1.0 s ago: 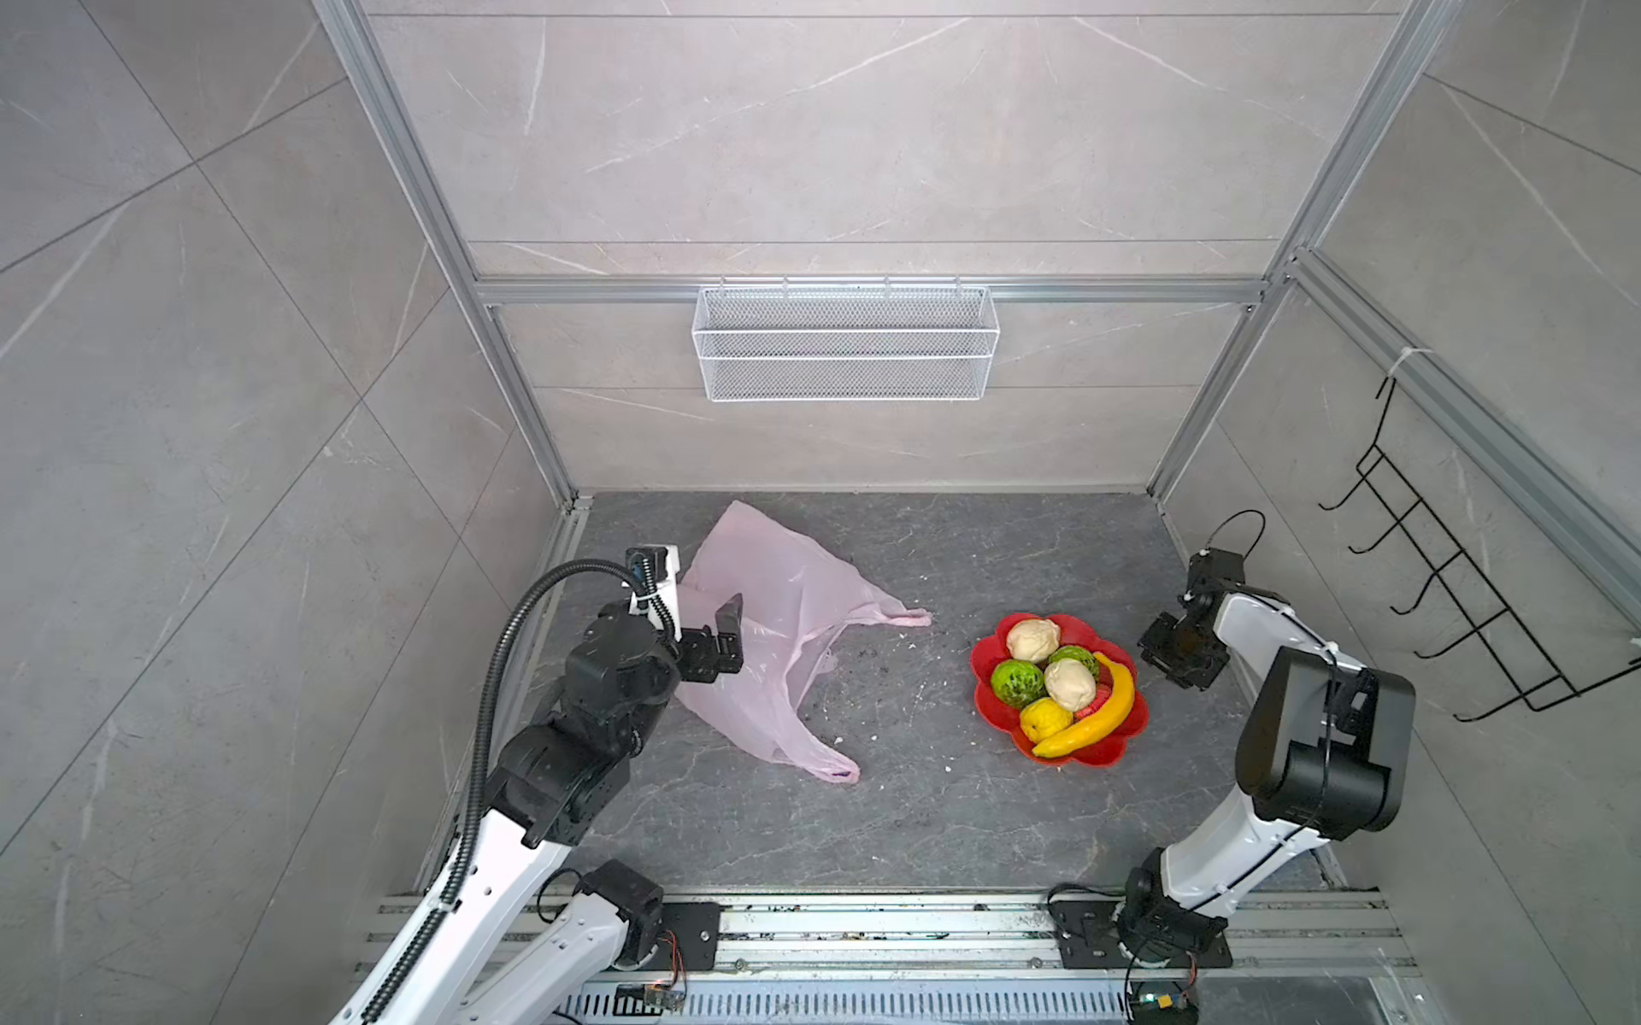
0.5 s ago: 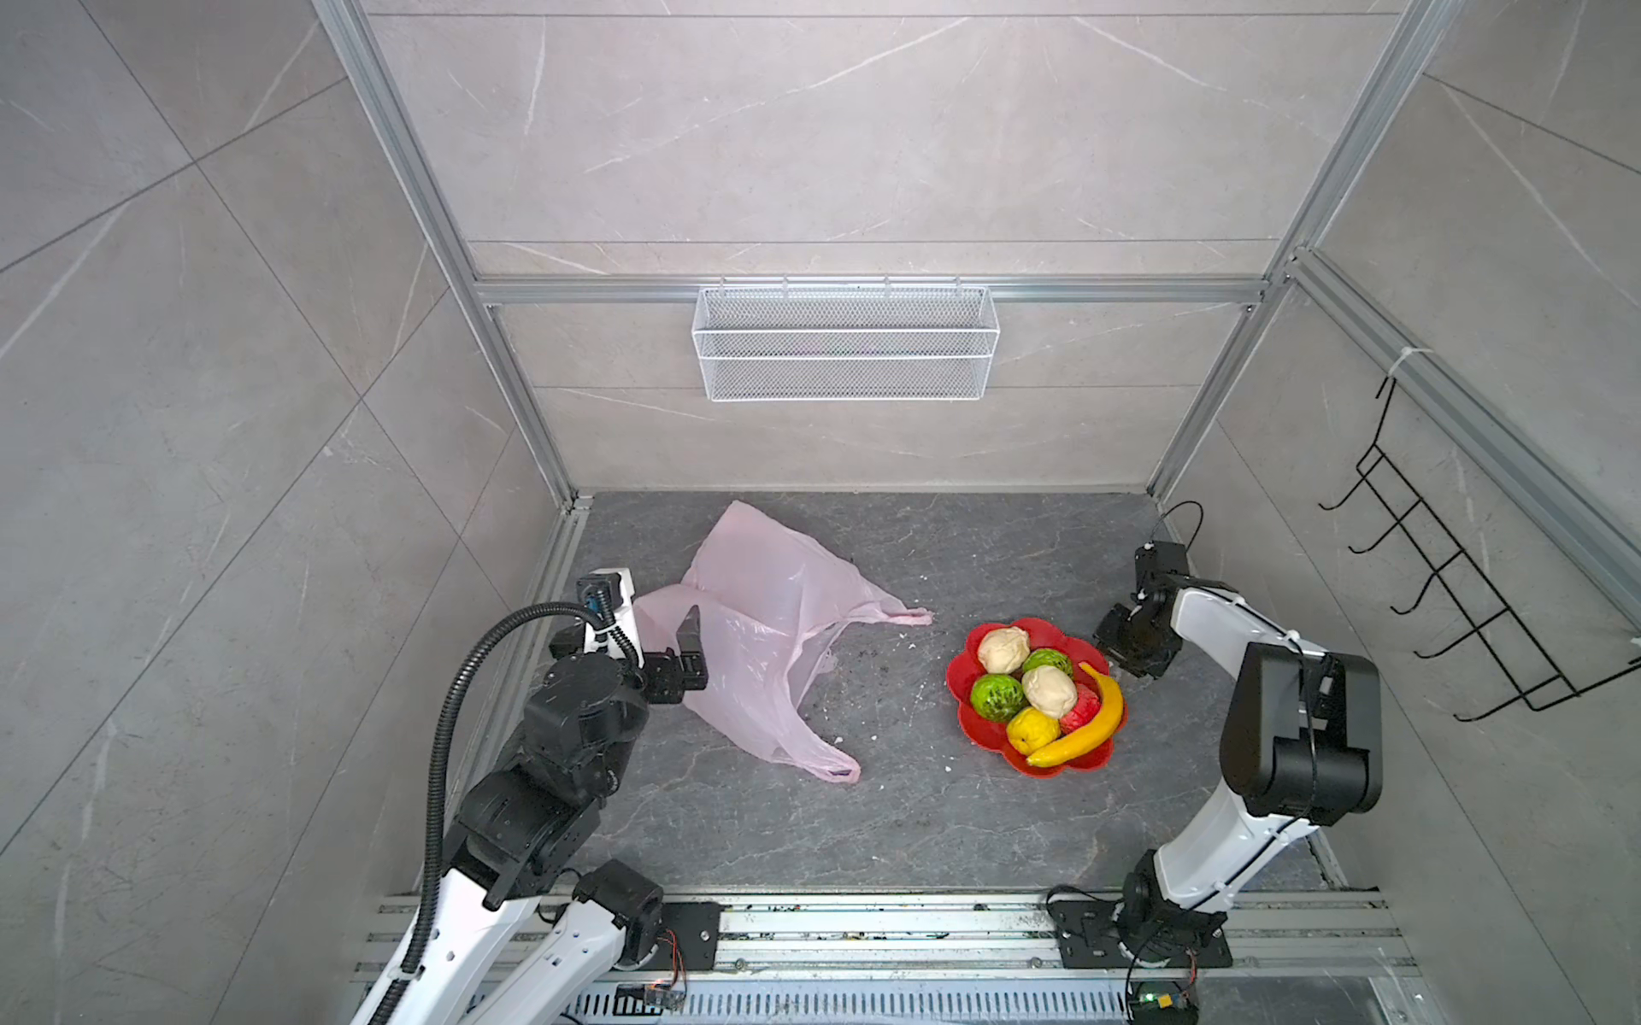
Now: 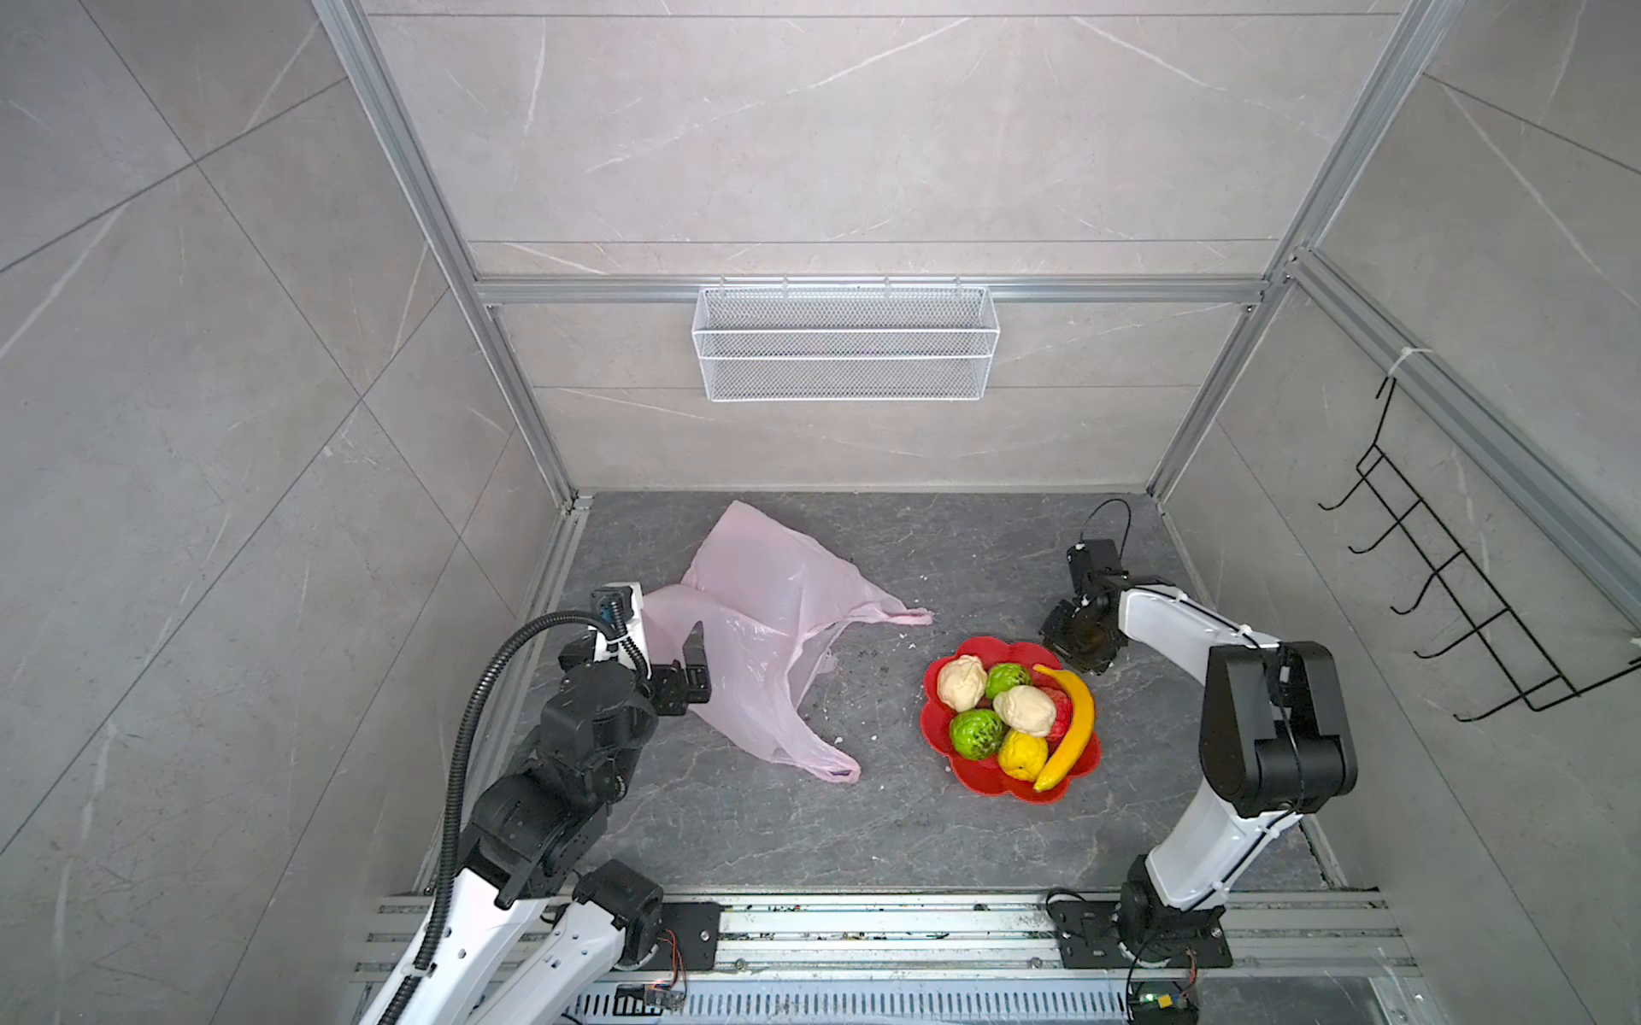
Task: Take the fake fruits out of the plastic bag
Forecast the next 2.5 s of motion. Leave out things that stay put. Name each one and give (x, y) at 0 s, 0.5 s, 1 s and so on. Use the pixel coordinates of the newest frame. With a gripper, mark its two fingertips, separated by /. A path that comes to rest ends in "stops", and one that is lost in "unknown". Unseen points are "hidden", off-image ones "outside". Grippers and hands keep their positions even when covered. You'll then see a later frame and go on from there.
robot's left gripper: (624, 624)/(703, 624) (613, 621)/(687, 609) (573, 660)/(636, 636) (591, 659)/(651, 640) (602, 661)/(662, 647) (604, 646)/(665, 634)
robot's right gripper: (1052, 648)/(1068, 659) (1073, 594)/(1125, 630) (1082, 602)/(1143, 625) (1065, 622)/(1128, 637) (1058, 623)/(1121, 634) (1051, 619)/(1114, 628)

